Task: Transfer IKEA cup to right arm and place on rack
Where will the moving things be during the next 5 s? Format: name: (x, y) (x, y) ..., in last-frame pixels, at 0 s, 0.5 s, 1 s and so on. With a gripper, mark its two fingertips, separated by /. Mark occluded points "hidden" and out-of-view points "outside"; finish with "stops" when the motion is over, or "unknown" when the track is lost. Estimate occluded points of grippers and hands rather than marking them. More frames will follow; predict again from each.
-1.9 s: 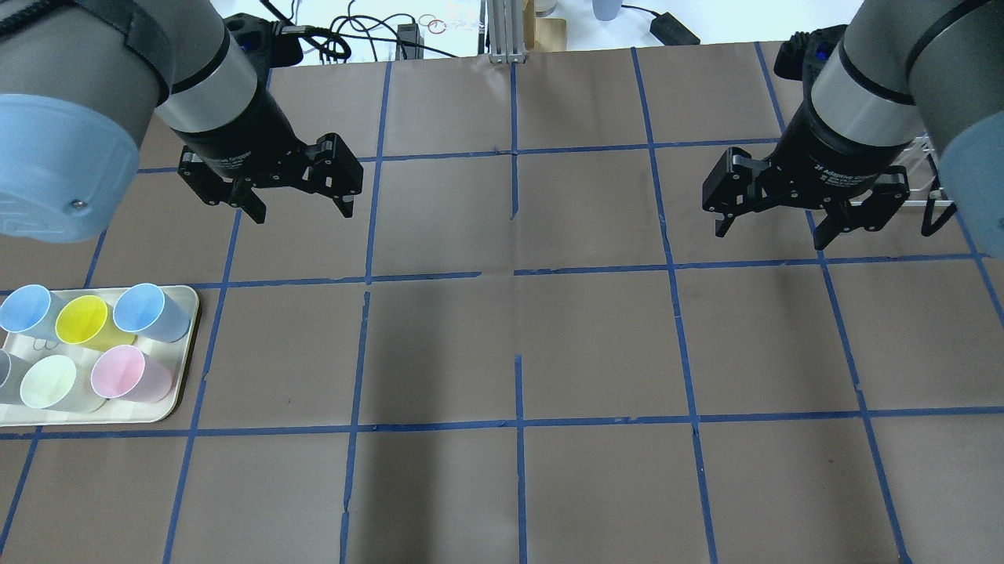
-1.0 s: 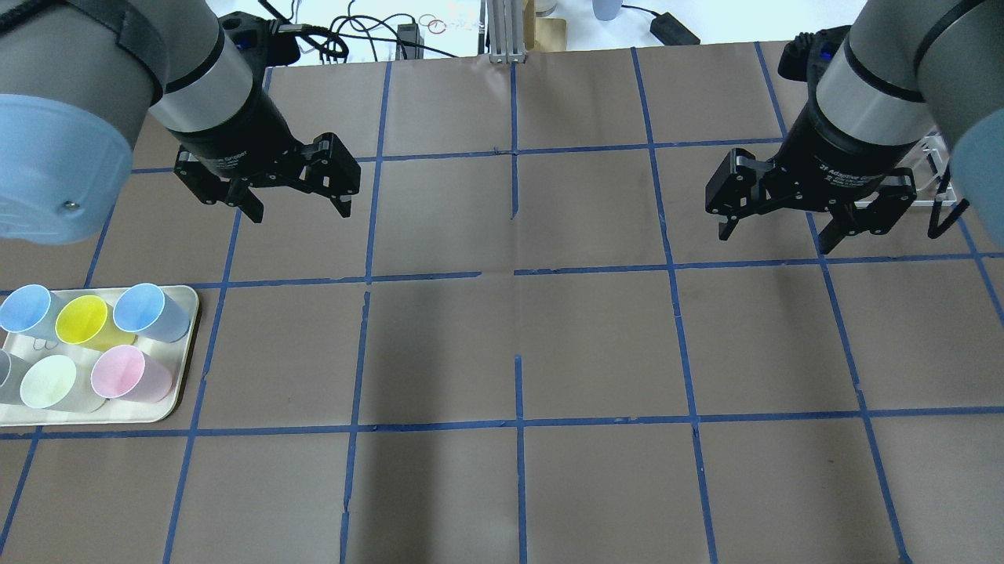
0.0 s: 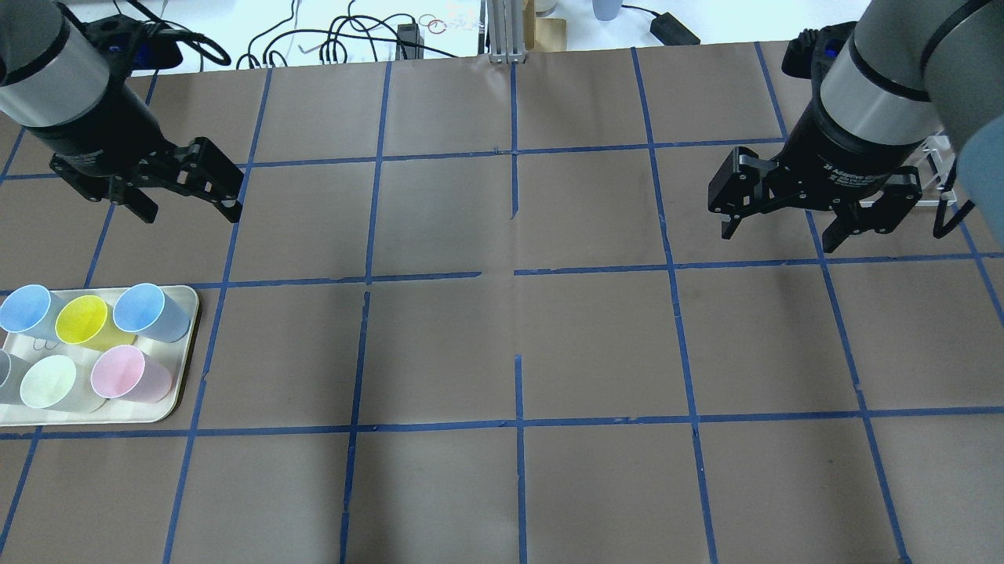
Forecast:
robot's left gripper: (157, 216)/(235, 216) (57, 229)/(124, 237) outside/(37, 273) outside outside outside outside outside outside outside outside

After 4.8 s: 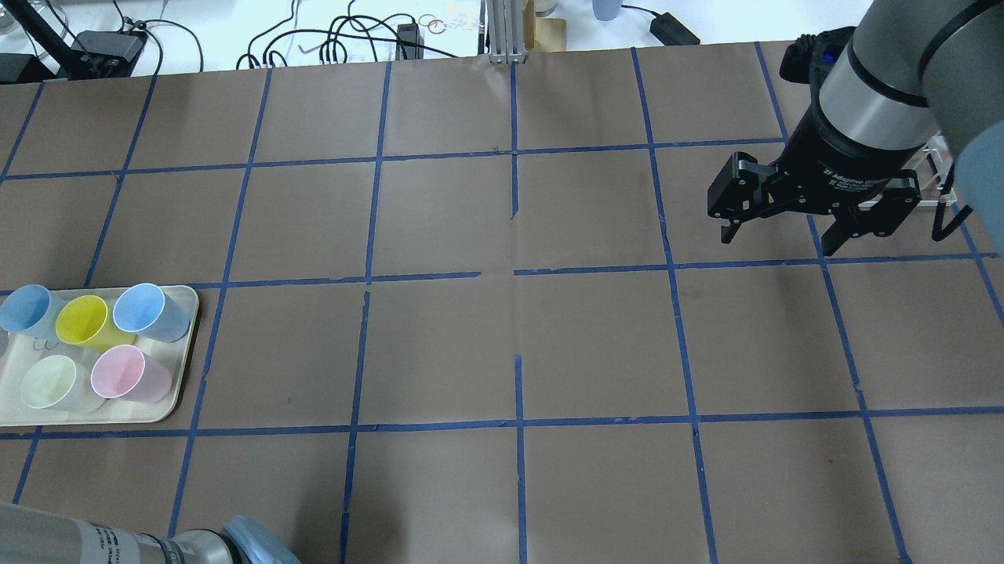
pale grey plastic cup: hidden (118, 260) (206, 220) (347, 162) (418, 141) (458, 135) (491, 123) (512, 109) (516, 103) stops
robot's left gripper: outside (46, 294)/(46, 294) (215, 232)/(215, 231) (362, 180)/(362, 178) (445, 164)/(445, 162) (483, 163)/(483, 161) (492, 157)/(491, 155) (521, 135)/(521, 133) (525, 130)/(525, 127) stops
robot's right gripper: (731, 235)/(823, 247) (731, 237)/(823, 250) (680, 220)/(767, 243) (598, 189)/(674, 232) (555, 118)/(609, 190) (574, 39)/(591, 135) (583, 8)/(578, 109) (571, 48)/(574, 137) (541, 51)/(547, 145) (534, 51)/(539, 143) (527, 62)/(531, 131)

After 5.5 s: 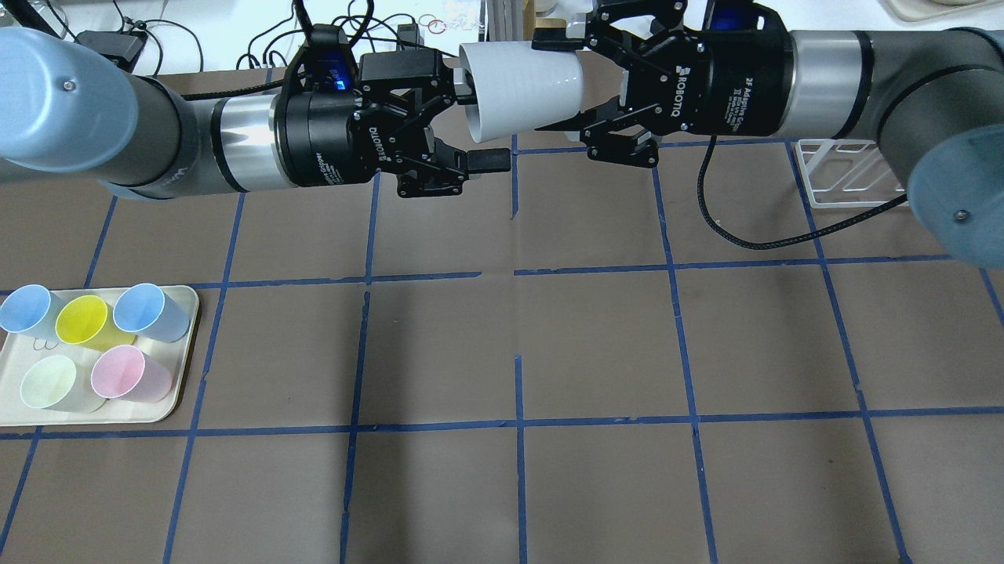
pale grey plastic cup: (522, 88) (575, 107) (628, 127) (681, 147) (790, 183) (845, 157) (872, 128) (908, 126) (910, 131) (907, 137) (902, 143)
robot's left gripper: (514, 155)/(512, 90) (497, 146)/(495, 66) (447, 183)/(463, 120) (341, 224)/(389, 209) (263, 220)/(336, 211) (246, 179)/(325, 171) (253, 168)/(332, 163) stops
robot's right gripper: (533, 43)/(535, 114) (573, 14)/(570, 87) outside/(646, 65) (684, 106)/(706, 152) (782, 163)/(827, 170) (831, 135)/(880, 124) (858, 106)/(908, 91) (901, 106)/(952, 94) (902, 110)/(952, 100) (898, 119)/(946, 110) (894, 123)/(942, 114)

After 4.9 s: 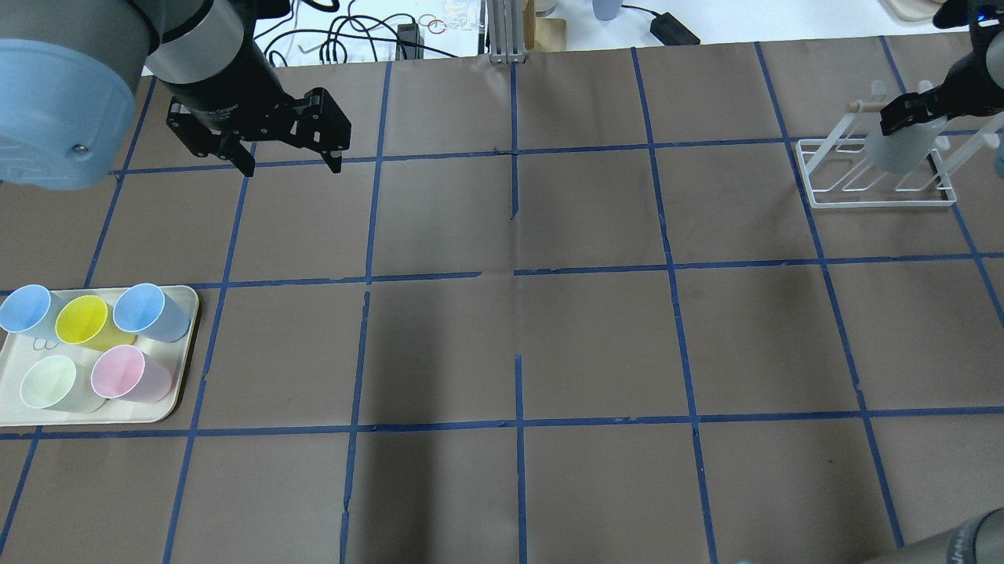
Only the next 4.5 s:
pale grey plastic cup: (902, 143) (899, 145) (890, 157) (880, 166) (880, 167) (880, 168) hidden hidden hidden hidden
robot's right gripper: (895, 123)/(942, 114) (891, 126)/(938, 118) (882, 136)/(928, 129) (873, 144)/(935, 134) (882, 147)/(948, 137) (873, 168)/(944, 163) (826, 190)/(912, 201) (737, 221)/(831, 229) (711, 241)/(803, 244) (721, 241)/(811, 243)

